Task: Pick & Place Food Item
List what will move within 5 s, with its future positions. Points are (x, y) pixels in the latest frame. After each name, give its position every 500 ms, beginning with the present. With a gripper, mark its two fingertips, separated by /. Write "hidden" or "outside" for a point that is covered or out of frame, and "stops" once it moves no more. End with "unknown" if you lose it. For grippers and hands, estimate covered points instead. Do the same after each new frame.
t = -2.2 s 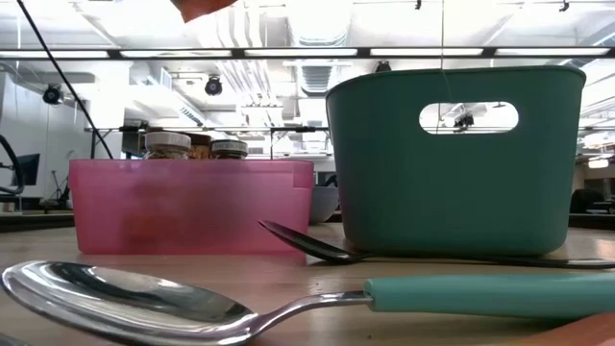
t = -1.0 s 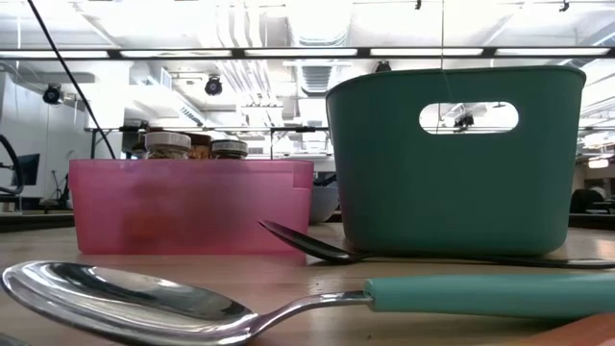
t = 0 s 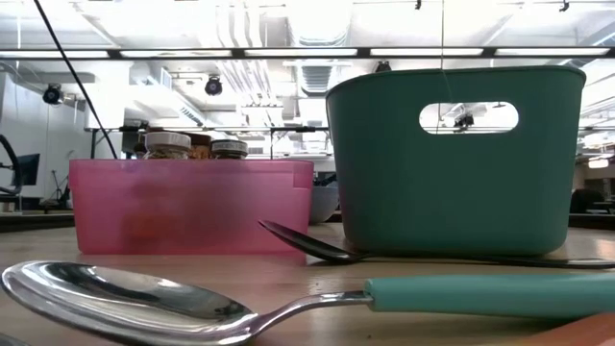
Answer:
orange snack packet: hidden hidden hidden hidden hidden hidden hidden (369, 32) (394, 61) hidden hidden
robot's right gripper: outside outside outside outside outside outside outside outside/(334, 4) (385, 67)/(391, 69) (389, 130)/(395, 133) (397, 163)/(404, 165)

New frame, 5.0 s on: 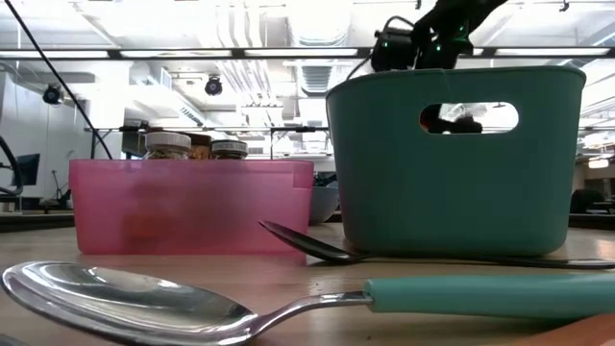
robot's right gripper: (397, 163)/(404, 165) (396, 181)/(404, 183) (401, 187)/(409, 189) (394, 185)/(407, 188) (387, 167)/(411, 176) (395, 138)/(415, 146) (399, 143)/(400, 143) (400, 161)/(400, 161) (398, 179)/(398, 179) (396, 168)/(396, 168) (390, 133)/(390, 133)

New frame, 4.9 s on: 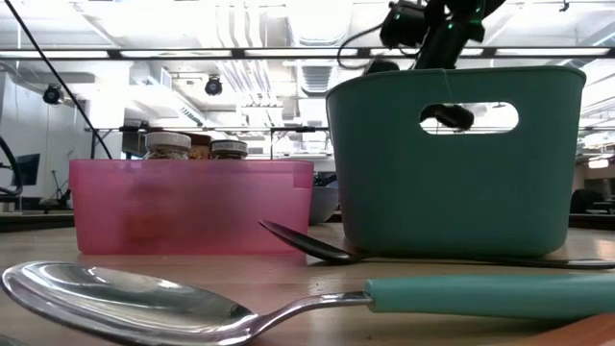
green plastic basket: (455, 161) (455, 161) (455, 161) (455, 161) (455, 161) (455, 161) (455, 161) (458, 161) (468, 165) stops
robot's left gripper: outside outside outside outside outside outside stops
robot's right gripper: (391, 142)/(391, 142) (396, 76)/(396, 76) (387, 18)/(393, 43) outside outside outside outside/(398, 51) (424, 151)/(383, 161) (430, 196)/(382, 196) (441, 95)/(399, 118) outside/(454, 43)

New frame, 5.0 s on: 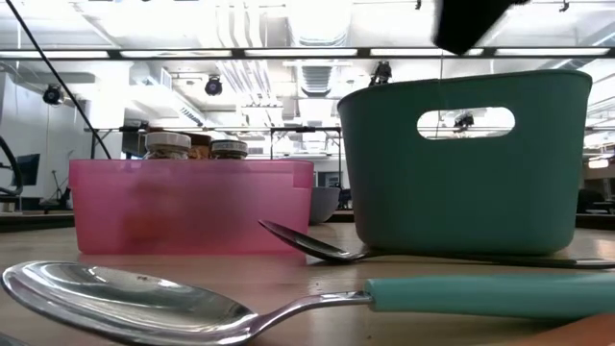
spoon with teal handle: (332, 301) (332, 301) (332, 301) (332, 301) (332, 301) (332, 301) (329, 299) (321, 231) (329, 92) (365, 40) (413, 59)
robot's right gripper: outside/(454, 43) outside (442, 3)/(397, 48) (388, 149)/(365, 164) (390, 173)/(345, 195) (401, 261)/(347, 234) (421, 310)/(378, 279) (390, 273)/(382, 268) (291, 94)/(293, 99) outside outside

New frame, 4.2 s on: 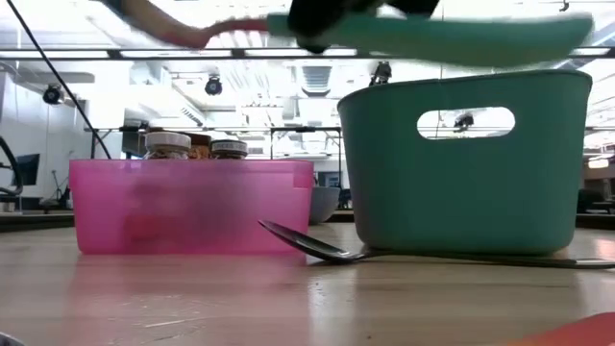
green plastic basket: (465, 162) (465, 162) (465, 162) (465, 162) (464, 162) (457, 161) (450, 160) (450, 160) (450, 160) (454, 161) (461, 162)
spoon with teal handle: (336, 29) (384, 47) (432, 66) (480, 85) (461, 146) hidden hidden hidden hidden hidden hidden
robot's left gripper: (146, 1)/outside (148, 2)/outside (159, 3)/outside outside outside (181, 2)/outside (177, 5)/outside (177, 4)/outside (176, 8)/outside (174, 18)/outside (175, 17)/outside
robot's right gripper: (303, 40)/(305, 46) outside (442, 6)/(446, 8) (464, 99)/(469, 100) (438, 158)/(442, 159) (431, 200)/(435, 200) (434, 206)/(444, 205) (428, 205)/(449, 204) (403, 141)/(427, 150) (378, 25)/(386, 63) (512, 24)/(480, 69)

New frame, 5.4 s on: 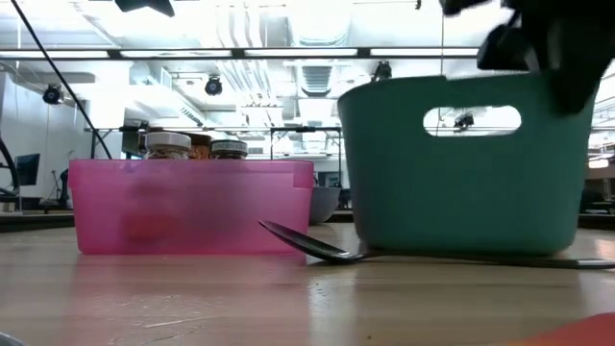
green plastic basket: (467, 163) (466, 165) (464, 166) (463, 167) (463, 167) (463, 167) (458, 168) (454, 169) stops
dark metal spoon: (432, 253) (432, 253) (432, 253) (432, 253) (432, 253) (432, 253) (432, 253) (432, 253) (433, 253) (437, 255) (409, 255)
robot's left gripper: (174, 17)/outside (174, 17)/outside (174, 17)/outside (174, 18)/outside (174, 18)/outside (174, 18)/outside (167, 32)/(169, 1) stops
robot's right gripper: (559, 112)/(552, 116) (531, 129)/(530, 129) (525, 102)/(522, 103) (533, 82)/(512, 97) outside (471, 120)/(454, 120) (431, 221)/(419, 217) (420, 214)/(388, 204) (424, 262)/(379, 240) (418, 263)/(382, 246) (409, 259)/(407, 258)

